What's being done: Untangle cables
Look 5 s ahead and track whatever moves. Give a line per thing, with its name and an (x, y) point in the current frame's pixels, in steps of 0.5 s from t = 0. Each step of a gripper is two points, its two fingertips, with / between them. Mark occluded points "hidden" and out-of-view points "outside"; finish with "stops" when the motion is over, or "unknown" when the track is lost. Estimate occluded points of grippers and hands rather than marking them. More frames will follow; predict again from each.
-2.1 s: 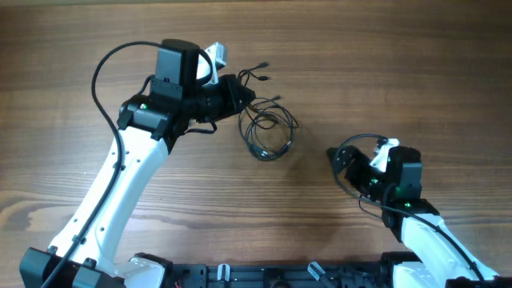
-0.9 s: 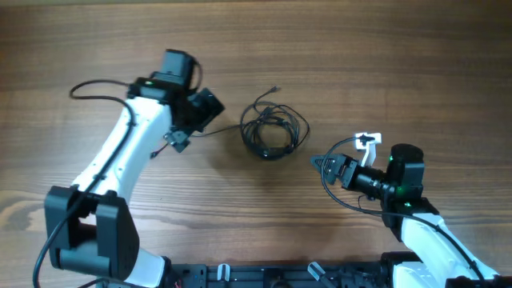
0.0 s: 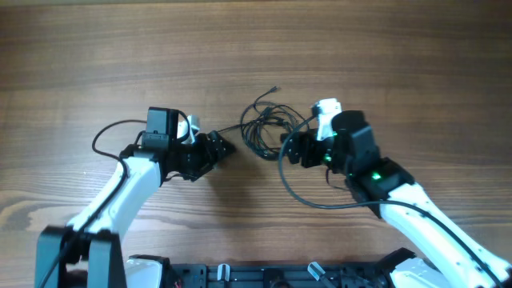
thin black cable: (275, 128) (275, 128) (275, 128) (275, 128) (284, 129) (327, 132) (370, 136) (350, 134) (326, 134) stops
robot's left gripper: (215, 164)/(234, 149) (216, 159)/(238, 147) (221, 156)/(244, 142) (229, 156)/(249, 143) (252, 152)/(252, 152) (215, 135)/(215, 135) (161, 126)/(161, 126) (159, 132)/(159, 132) (175, 144)/(175, 144) stops
robot's right gripper: (281, 137)/(306, 133) (255, 150)/(273, 144) (273, 136)/(274, 135) (274, 135)/(275, 135) (274, 137)/(274, 137) (374, 104)/(375, 104) (428, 135)/(429, 135) (376, 136)/(377, 136) (345, 143)/(371, 165) (357, 112)/(386, 138) (315, 99)/(346, 99)

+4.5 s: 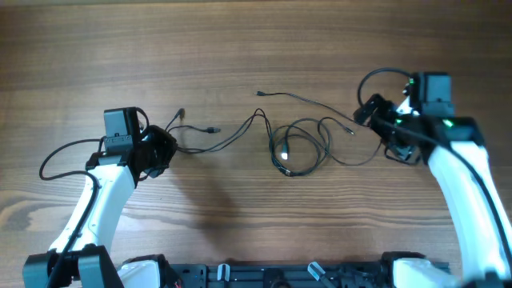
long black cable: (250, 141) (252, 141) (253, 141) (254, 142) (254, 142) (254, 142) (254, 142) (252, 142) (232, 148) (233, 147) (241, 143)
thin black cable: (329, 134) (327, 135) (325, 136) (324, 137) (324, 137) (324, 137) (324, 138) (324, 138) (316, 134) (308, 133) (305, 134)
robot's left gripper: (175, 145)/(175, 145) (175, 145)/(175, 145) (175, 146)/(175, 145) (175, 146)/(176, 144) (181, 157)/(195, 127) (204, 142)/(224, 118) (206, 122)/(239, 122) (233, 133)/(244, 136) (212, 142)/(212, 142) (220, 130)/(220, 130) (240, 124)/(240, 124)
robot's right gripper: (357, 112)/(386, 138) (315, 99)/(346, 99) (283, 120)/(303, 110) (280, 131)/(294, 115) (272, 136)/(279, 124) (277, 130)/(277, 130) (278, 131)/(278, 131) (278, 131)/(278, 131) (286, 99)/(286, 99) (275, 130)/(290, 114) (272, 138)/(288, 120)

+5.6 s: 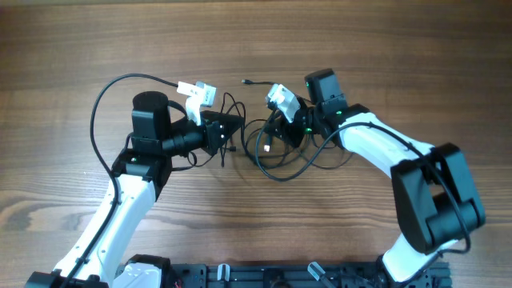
long black cable: (242, 137) (238, 135) (213, 138) (187, 141) (171, 145) (190, 133) (205, 128) (208, 131) stops
thin black cable: (306, 134) (312, 137) (328, 134) (344, 132) (356, 133) (342, 136) (329, 138) (324, 139) stops
robot's left gripper: (242, 120)/(242, 120) (230, 120)/(230, 120) (160, 126)/(160, 126) (106, 145)/(106, 145) (93, 157)/(93, 157) (122, 121)/(122, 117) (184, 109)/(193, 102) (188, 112)/(197, 106) (187, 117)/(195, 112) stops
robot's right gripper: (265, 129)/(268, 123) (290, 125)/(290, 125) (342, 96)/(342, 96) (385, 99)/(386, 99) (432, 115)/(432, 115) (393, 113)/(394, 113) (351, 133)/(351, 133) (337, 106)/(369, 118) (287, 77)/(309, 81) (249, 99)/(272, 97) (244, 97)/(262, 94)

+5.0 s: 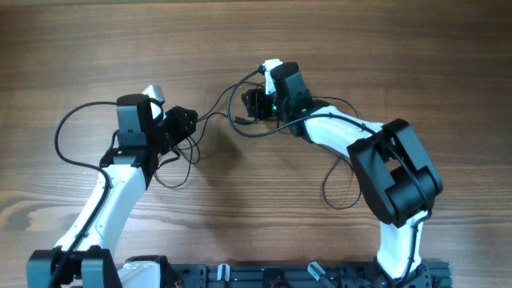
thin black cable: (324, 139) (324, 139) (324, 139) (325, 139) (328, 138) (326, 139) (326, 140) (326, 140) (326, 140) (328, 143) (327, 156)
robot's right gripper: (243, 97)/(262, 94) (248, 101)/(258, 100) (253, 102)/(254, 102) (259, 100)/(259, 100) (263, 74)/(264, 74) (265, 79)/(265, 79) (245, 105)/(265, 102) (238, 101)/(253, 100) (244, 101)/(245, 101) (272, 92)/(272, 92) (335, 144)/(335, 144)

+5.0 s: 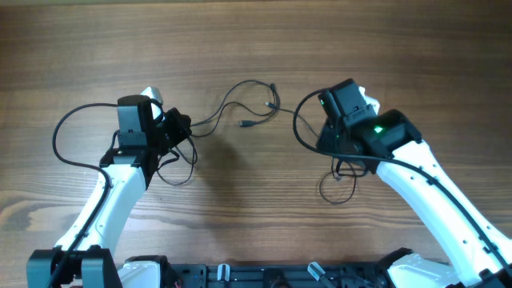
thin black cable: (327, 156) (323, 168) (334, 179) (342, 185) (345, 182) (333, 160) (302, 82) (380, 96) (342, 138) (332, 135) (322, 132)
robot's left gripper: (187, 120)/(188, 119) (187, 120)/(189, 119) (187, 120)/(189, 119) (187, 120)/(189, 120) (187, 121)/(189, 120) (187, 124)/(189, 123) (188, 131)/(188, 131) stops
robot's right gripper: (335, 144)/(335, 144) (318, 172)/(331, 180) (306, 170)/(338, 192) (327, 178)/(354, 208) (326, 193)/(342, 219) (320, 183)/(320, 183) (316, 102)/(317, 102) (378, 111)/(378, 111) (361, 134)/(361, 135) (365, 144)/(365, 144) (340, 114)/(343, 115)

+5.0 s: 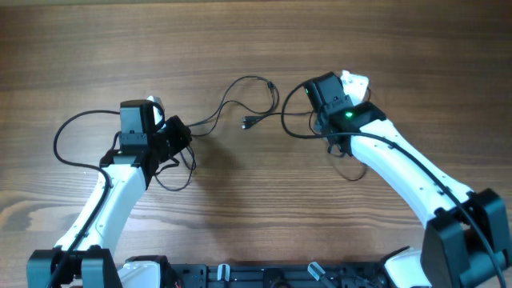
thin black cable: (322, 132) (321, 129) (321, 129) (329, 138) (347, 153) (350, 166) (347, 171) (335, 165) (327, 153) (335, 128) (343, 94)
robot's right gripper: (340, 114)/(343, 115) (316, 98)/(319, 97) (335, 128)/(336, 128) (352, 111)/(353, 111) (394, 149)/(395, 149) (355, 155)/(384, 185) (327, 138)/(363, 147) (336, 143)/(337, 143) (327, 129)/(327, 129) (338, 104)/(338, 104) (348, 88)/(349, 88)

